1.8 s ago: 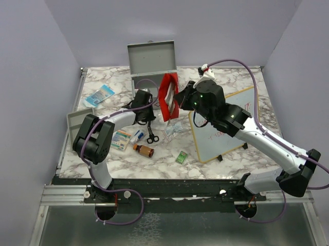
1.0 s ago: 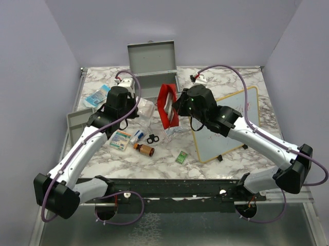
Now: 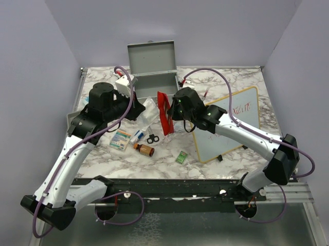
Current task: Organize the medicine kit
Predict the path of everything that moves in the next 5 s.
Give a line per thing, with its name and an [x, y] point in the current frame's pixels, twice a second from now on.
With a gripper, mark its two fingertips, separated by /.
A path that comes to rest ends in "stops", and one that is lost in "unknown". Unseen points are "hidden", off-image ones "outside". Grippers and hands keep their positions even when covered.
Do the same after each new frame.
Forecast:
red first aid pouch: [166, 113] [165, 111] [164, 110] [162, 110] [161, 111] [159, 112] [158, 112] [157, 113] [154, 114] [152, 115] [153, 116]
white gauze packet: [148, 113] [148, 111] [149, 109] [150, 108] [151, 113] [152, 117] [151, 117] [150, 117] [149, 117] [149, 118] [149, 119]
robot's left gripper: [146, 107]/[146, 107] [142, 105]/[142, 105] [145, 102]/[145, 102] [145, 100]/[145, 100] [149, 105]/[149, 105] [145, 106]/[154, 105] [139, 120]/[151, 119] [136, 126]/[151, 124] [141, 121]/[150, 119] [146, 113]/[148, 113] [140, 115]/[152, 113]
robot's right gripper: [169, 112]/[169, 112] [169, 109]/[169, 109] [167, 108]/[167, 108] [165, 110]/[165, 110] [163, 110]/[163, 110] [163, 112]/[163, 112] [162, 110]/[162, 110] [161, 110]/[161, 110] [158, 110]/[158, 110] [157, 113]/[157, 113] [157, 113]/[157, 113]

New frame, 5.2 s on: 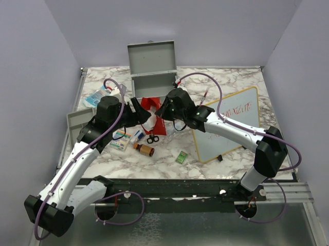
robot's left gripper: [139, 116]/[150, 114] [141, 119]/[149, 117] [137, 119]/[148, 117] [139, 119]/[148, 117] [146, 117]/[146, 117] [147, 112]/[147, 112] [147, 117]/[147, 117] [149, 114]/[150, 114] [139, 108]/[150, 107] [130, 106]/[142, 105] [130, 111]/[139, 109]
robot's right gripper: [157, 113]/[157, 113] [155, 111]/[155, 111] [155, 112]/[156, 112] [155, 113]/[156, 113] [154, 115]/[154, 115] [152, 115]/[152, 115] [148, 114]/[148, 114] [147, 113]/[147, 113] [151, 104]/[151, 104] [154, 104]/[154, 104] [156, 101]/[156, 101]

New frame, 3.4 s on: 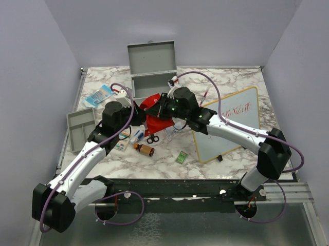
red first aid pouch: [156, 115] [157, 116] [157, 117] [157, 118] [158, 120] [158, 121] [159, 122] [159, 123] [160, 124] stops
robot's left gripper: [150, 113]/[150, 113] [139, 109]/[150, 107] [132, 105]/[145, 104] [129, 111]/[138, 109] [139, 110]/[140, 110] [145, 108]/[145, 108] [145, 109]/[145, 109] [143, 111]/[143, 111] [144, 111]/[144, 111] [147, 110]/[147, 110] [149, 111]/[149, 111]
robot's right gripper: [146, 112]/[146, 112] [149, 106]/[149, 106] [153, 103]/[153, 103] [156, 102]/[156, 102] [154, 104]/[155, 104] [153, 110]/[158, 110] [162, 108]/[169, 108] [153, 109]/[160, 110] [148, 108]/[154, 109] [153, 107]/[153, 107] [152, 103]/[152, 103]

